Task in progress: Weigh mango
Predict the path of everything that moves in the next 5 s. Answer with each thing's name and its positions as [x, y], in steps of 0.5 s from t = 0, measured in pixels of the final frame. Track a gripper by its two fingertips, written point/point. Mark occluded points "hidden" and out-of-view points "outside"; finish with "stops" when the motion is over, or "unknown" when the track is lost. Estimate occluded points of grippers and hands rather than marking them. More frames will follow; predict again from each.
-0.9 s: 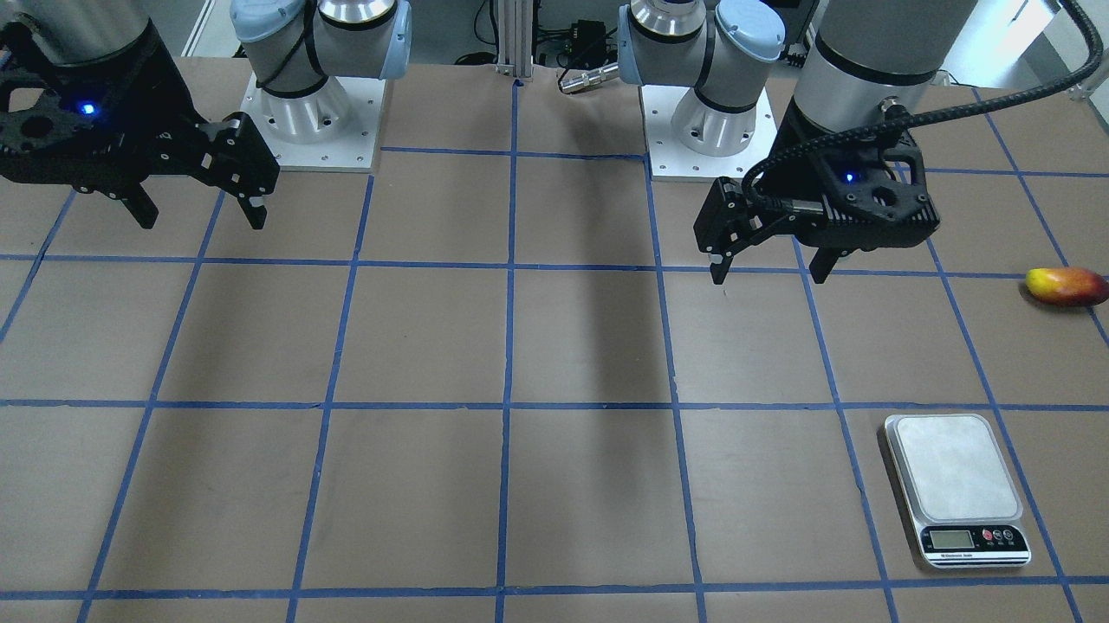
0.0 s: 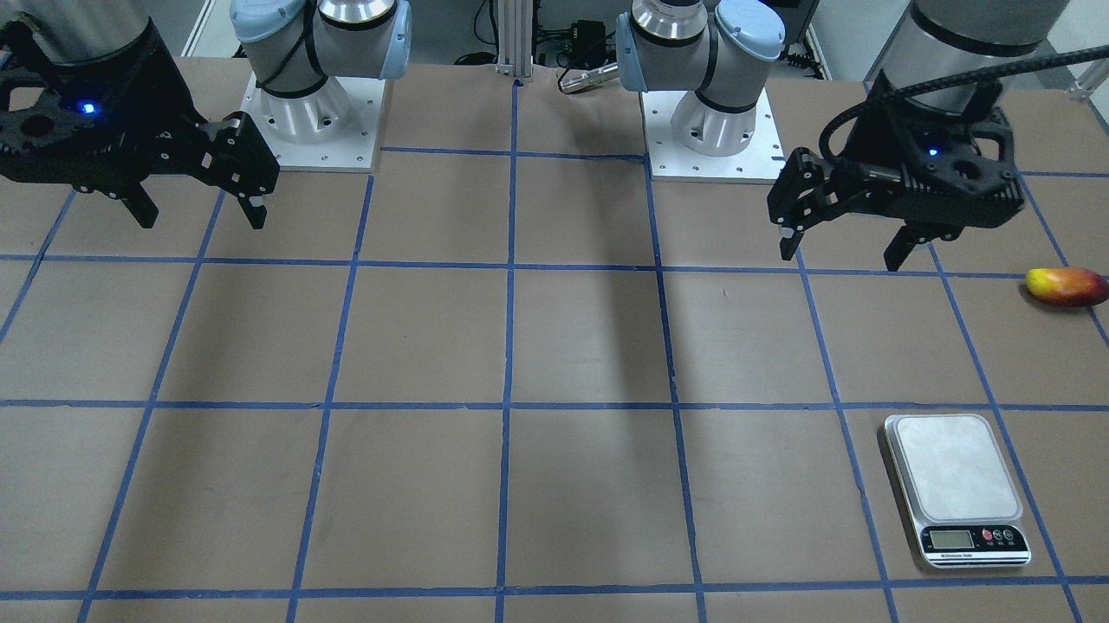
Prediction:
red-yellow mango: [1067, 286] [1067, 286] [1067, 286] [1067, 286] [1067, 286] [1068, 288] [1072, 288] [1080, 286] [1077, 329] [1067, 404] [1030, 435]
robot's left gripper: [885, 264]/[789, 254] [1012, 249]/[914, 225] outside/[1070, 188] outside outside/[1104, 236] [1095, 311]/[1078, 266] [1076, 316]/[1062, 272] [1073, 311]/[1063, 279] [1107, 341]/[1090, 306] [1096, 429]/[1072, 386] [1022, 480]/[997, 434]

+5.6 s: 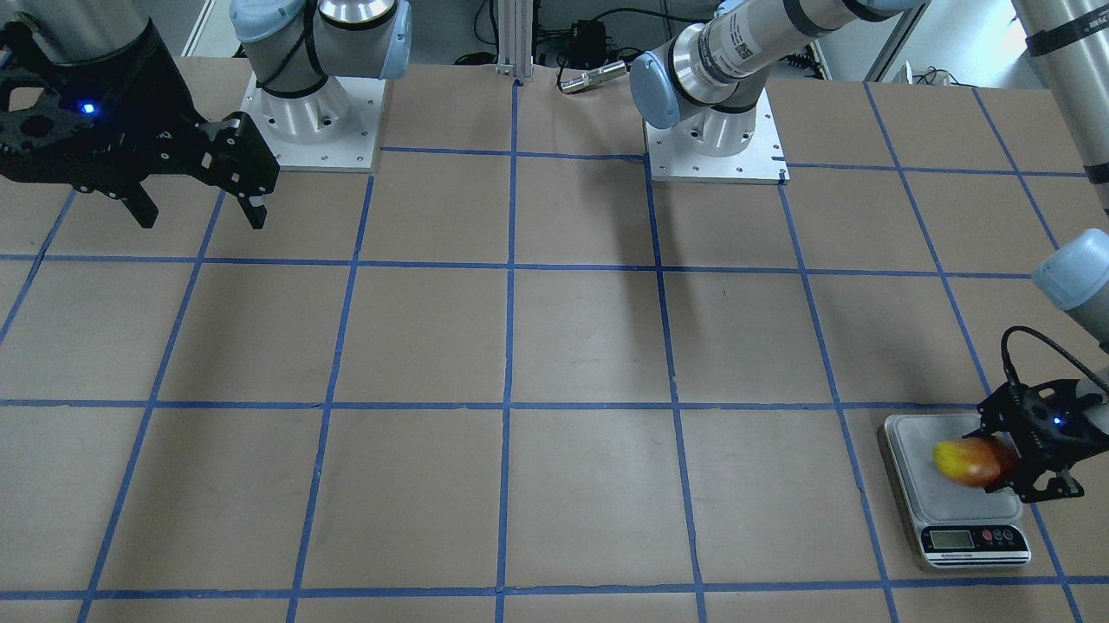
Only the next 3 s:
robot's left gripper: [990, 489]/[969, 443] [1003, 497]/[971, 433] [1045, 430]/[991, 366] [1046, 316]/[970, 261] [930, 254]/[848, 214] [809, 243]/[724, 232] [795, 236]/[710, 240]

